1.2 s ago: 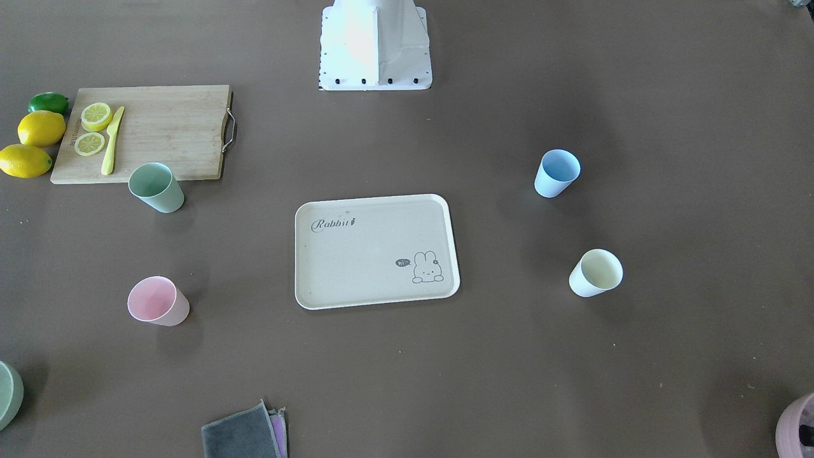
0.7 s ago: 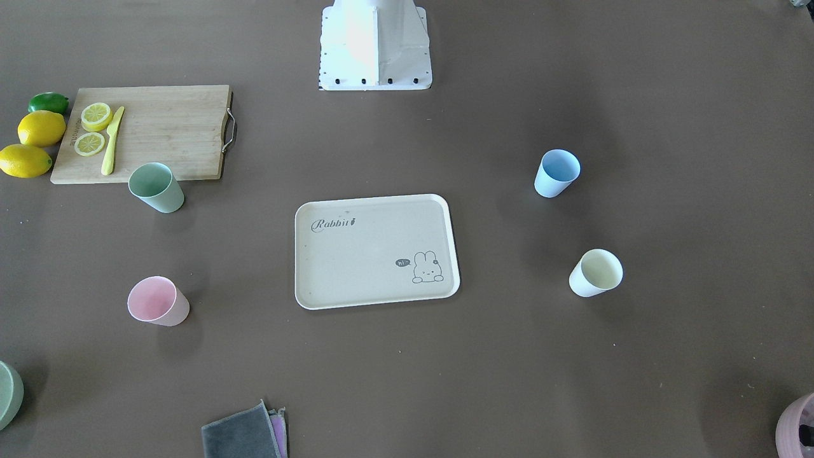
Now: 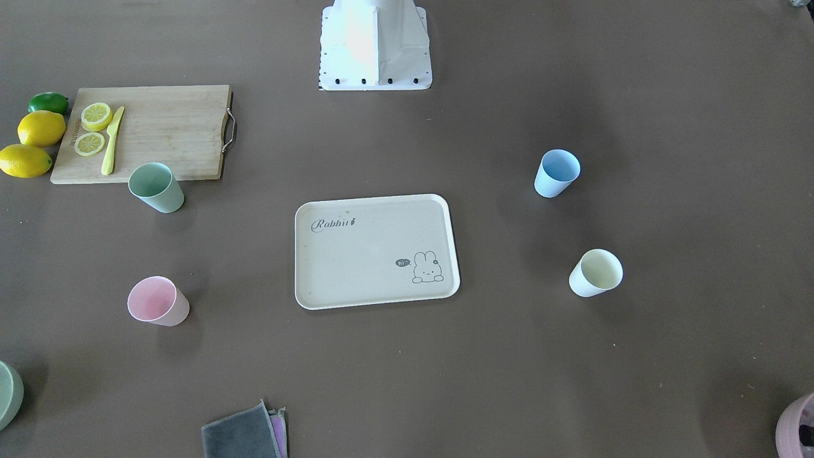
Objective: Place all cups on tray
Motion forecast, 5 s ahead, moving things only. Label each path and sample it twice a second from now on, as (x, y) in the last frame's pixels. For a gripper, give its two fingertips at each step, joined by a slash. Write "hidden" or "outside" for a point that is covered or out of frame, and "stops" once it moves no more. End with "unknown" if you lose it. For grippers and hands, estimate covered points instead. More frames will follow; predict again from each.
robot's left gripper: outside outside outside outside outside outside outside/(783, 178) (792, 197)/(740, 186) (751, 196)/(701, 186) stops
robot's right gripper: outside outside outside outside outside outside outside outside (33, 206)/outside (132, 186)/(84, 195) (150, 177)/(104, 185)

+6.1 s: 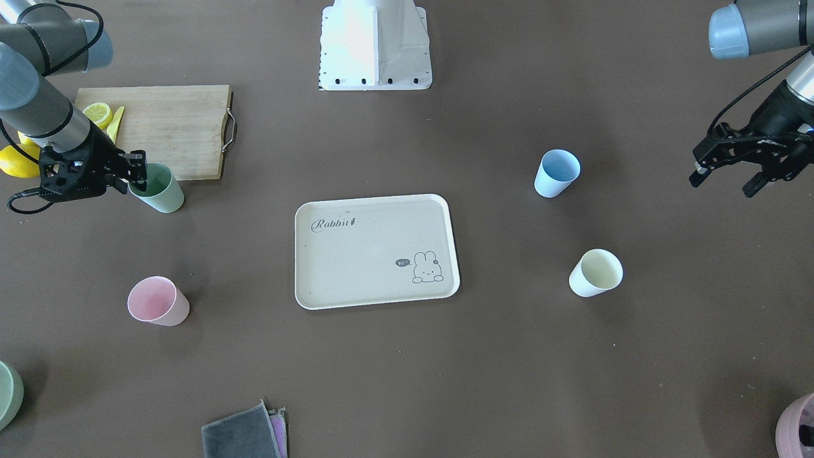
green cup: (156, 188) (164, 187) (171, 186) (187, 186) (233, 192) (279, 198) (298, 203) (308, 208) (317, 213) stops
blue cup: (556, 173) (556, 173) (556, 173) (556, 173) (556, 173) (556, 173) (547, 172) (536, 172) (524, 171) (493, 174) (452, 180)
robot's left gripper: (744, 194)/(694, 184) (728, 194)/(679, 183) (668, 188)/(623, 176) (621, 179)/(581, 166) (608, 178)/(568, 164) (597, 181)/(561, 169) (576, 183)/(567, 179) (566, 173)/(565, 173) (549, 175)/(548, 175) (513, 175)/(512, 175) (465, 181)/(463, 180)
robot's right gripper: (145, 187)/(125, 190) (143, 185)/(141, 185) (149, 185)/(148, 185) (165, 188)/(164, 189) (222, 191)/(221, 191) (267, 200)/(265, 200) (283, 207)/(281, 208) (301, 209)/(299, 209) (303, 213)/(302, 213) (300, 221)/(298, 221) (307, 226)/(272, 226)

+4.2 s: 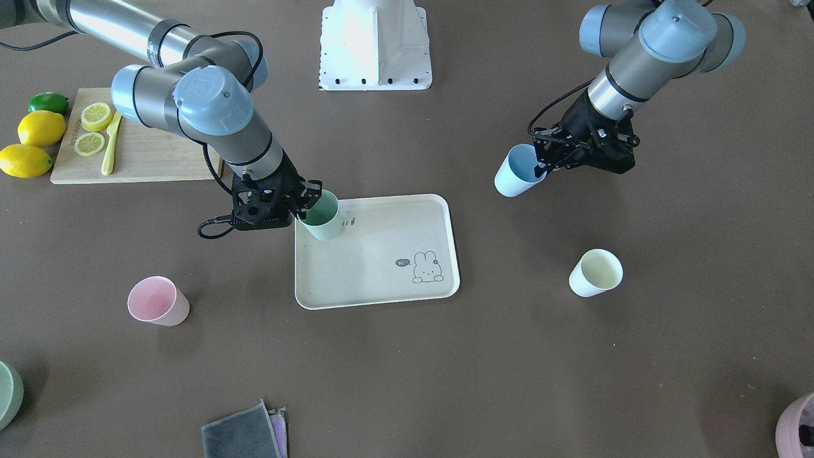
blue cup: (520, 170) (479, 176) (438, 182) (419, 194) (408, 208) stops
robot's left gripper: (539, 175)/(537, 175) (498, 175)/(496, 175) (454, 185)/(453, 185) (434, 202)/(432, 202) (427, 208)/(426, 208) (437, 206)/(410, 204) (454, 196)/(411, 190) (494, 192)/(446, 183) (528, 198)/(477, 189) (592, 216)/(538, 203) (633, 237)/(579, 221)
robot's right gripper: (302, 215)/(301, 216) (304, 223)/(292, 224) (302, 226)/(257, 226) (249, 246)/(200, 242) (163, 274)/(109, 269) (108, 291)/(52, 285) (101, 307)/(46, 302) (140, 302)/(88, 299) (155, 296)/(113, 295) (140, 298)/(134, 298) (130, 293)/(129, 293)

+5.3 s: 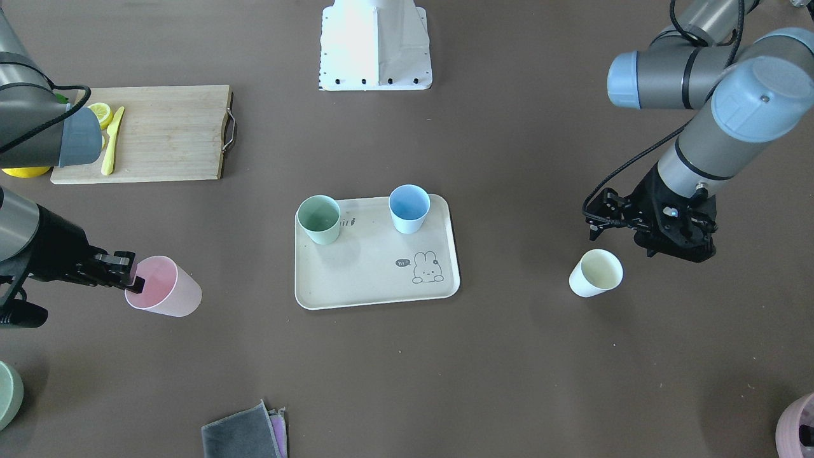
pink cup: (163, 286) (200, 282) (235, 276) (265, 271) (291, 270) (316, 270) (324, 271) stops
cream cup: (595, 272) (595, 272) (595, 272) (591, 273) (570, 275) (549, 278) (511, 271) (470, 259) (435, 248) (414, 241) (415, 242)
robot's left gripper: (646, 252)/(594, 237) (655, 273)/(605, 260) (653, 281)/(607, 270) (619, 277)/(593, 270) (594, 278)/(593, 277) (566, 283)/(565, 282) (542, 280)/(541, 280) (482, 260)/(481, 260) (440, 240)/(439, 240) (436, 241)/(426, 240) (492, 264)/(441, 260)
robot's right gripper: (142, 287)/(140, 287) (181, 281)/(180, 281) (210, 278)/(208, 278) (247, 269)/(245, 269) (271, 272)/(269, 272) (298, 271)/(296, 271) (309, 270)/(306, 270) (313, 276)/(273, 274) (271, 294)/(219, 290) (225, 304)/(172, 299) (148, 302)/(92, 301)

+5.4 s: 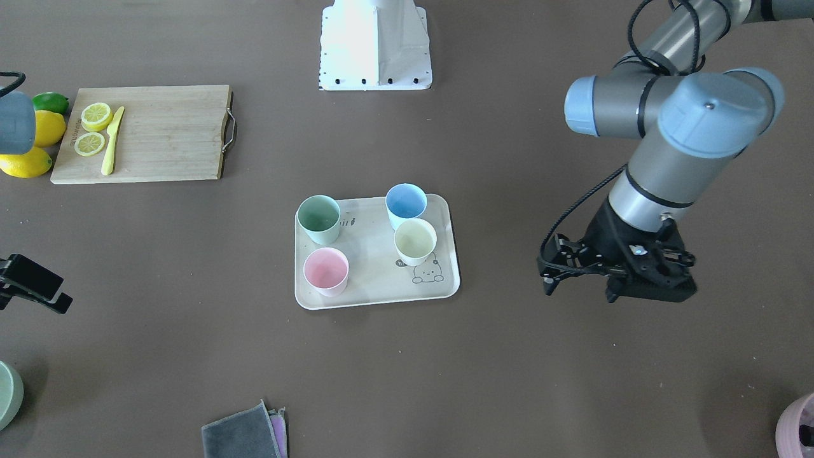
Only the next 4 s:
robot's left gripper: (607, 297)/(550, 289) (696, 285)/(638, 274) (796, 259)/(737, 249) outside outside stops
robot's right gripper: (66, 306)/(9, 303) (20, 295)/outside outside outside outside outside stops

